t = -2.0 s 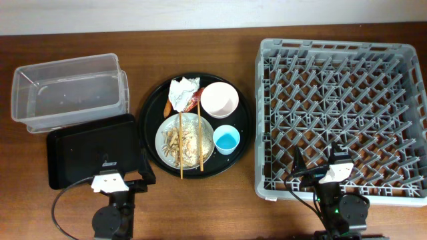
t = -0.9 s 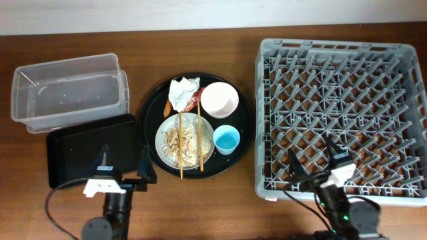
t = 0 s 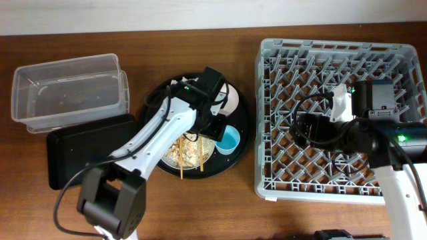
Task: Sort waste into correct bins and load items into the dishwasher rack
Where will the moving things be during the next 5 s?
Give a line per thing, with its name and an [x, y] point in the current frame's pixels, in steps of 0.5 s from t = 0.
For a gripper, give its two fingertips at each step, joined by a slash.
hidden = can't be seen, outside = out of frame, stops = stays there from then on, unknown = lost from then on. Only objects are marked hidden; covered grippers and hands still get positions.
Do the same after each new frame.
blue cup: [226, 139] [225, 121] [225, 107] [257, 108] [287, 134] [317, 159] stops
pink bowl: [220, 100] [220, 100] [220, 100] [220, 100] [220, 100] [220, 100] [218, 101] [217, 101] [286, 92] hidden [354, 93]
robot's left gripper: [205, 130]/[224, 135] [215, 122]/[215, 122] [224, 101]/[224, 101] [223, 108]/[231, 108] [214, 108]/[229, 112] [184, 104]/[206, 106] [197, 106]/[206, 107] [88, 108]/[127, 94] [80, 114]/[120, 98] stops
robot's right gripper: [291, 129]/[324, 136] [290, 132]/[322, 138] [242, 121]/[251, 100] [259, 124]/[267, 113] [325, 149]/[341, 157] [301, 116]/[336, 120] [269, 133]/[297, 130] [225, 101]/[245, 102] [256, 98]/[257, 98] [375, 96]/[375, 96] [377, 93]/[377, 93]

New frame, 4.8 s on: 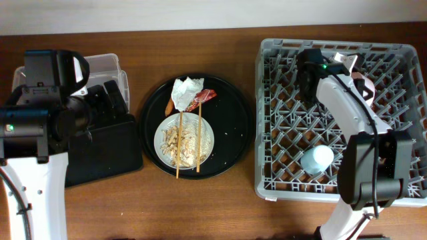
pink bowl: [360, 90] [346, 97] stops
wooden chopstick: [199, 137] [199, 137] [199, 137] [200, 137] [210, 127] [241, 115] [266, 111] stops
wooden chopstick: [179, 145] [179, 145] [179, 145] [179, 145] [179, 145] [179, 145] [179, 145] [221, 132] [263, 120] [288, 112] [289, 112]
robot's right gripper: [371, 95]/[371, 95] [334, 100]/[352, 95] [219, 98]/[242, 91] [193, 133]/[202, 133] [198, 129]/[198, 129] [273, 104]/[285, 106] [189, 121]/[202, 119] [180, 141]/[181, 141] [261, 92]/[262, 92] [270, 98]/[278, 99] [266, 89]/[272, 89]

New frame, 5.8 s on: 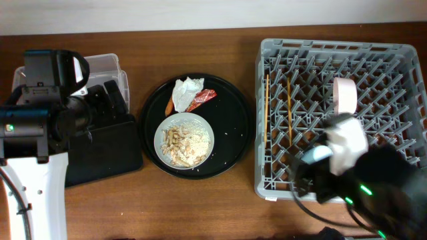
crumpled white napkin: [186, 93] [186, 93] [186, 93] [186, 93] [128, 71] [85, 97] [79, 101] [79, 101] hidden hidden hidden
red wrapper: [198, 101] [198, 101] [198, 101] [198, 101] [199, 101] [199, 101] [199, 101] [95, 90] hidden hidden hidden
carrot: [172, 101] [172, 101] [172, 101] [172, 101] [177, 97] [177, 97] hidden [177, 97] [151, 107] [118, 118] [85, 130]
robot's left gripper: [80, 114]/[120, 98] [80, 114]/[120, 98] [92, 100]/[130, 83] [170, 94]/[186, 94] [128, 74]/[128, 74] [99, 86]/[123, 74] [201, 96]/[213, 105] [81, 74]/[90, 68] [173, 90]/[194, 93] [175, 99]/[180, 100] [82, 125]/[87, 121]
robot's right gripper: [279, 154]/[321, 137] [299, 150]/[335, 145] [294, 148]/[328, 144] stops

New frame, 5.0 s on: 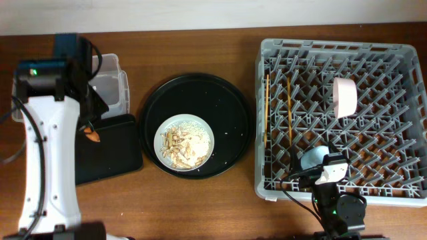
carrot: [85, 130] [95, 169] [96, 171] hidden hidden [96, 171] [96, 171] [96, 171] hidden hidden [96, 171]
grey plate: [184, 142] [184, 142] [186, 141] [148, 120] [117, 122] [99, 142] [199, 132] [279, 126] [279, 131] stops
rice and food scraps: [183, 145] [183, 145] [186, 144] [146, 123] [113, 128] [93, 155] stops
robot's left gripper: [82, 125]/[87, 121] [110, 135]/[132, 116] [214, 153]/[217, 155] [204, 100]/[204, 100] [135, 112]/[135, 112] [102, 133]/[102, 133] [204, 75]/[204, 75] [271, 91]/[280, 99] [84, 142]/[126, 134] [103, 149]/[141, 148] [115, 152]/[150, 152]

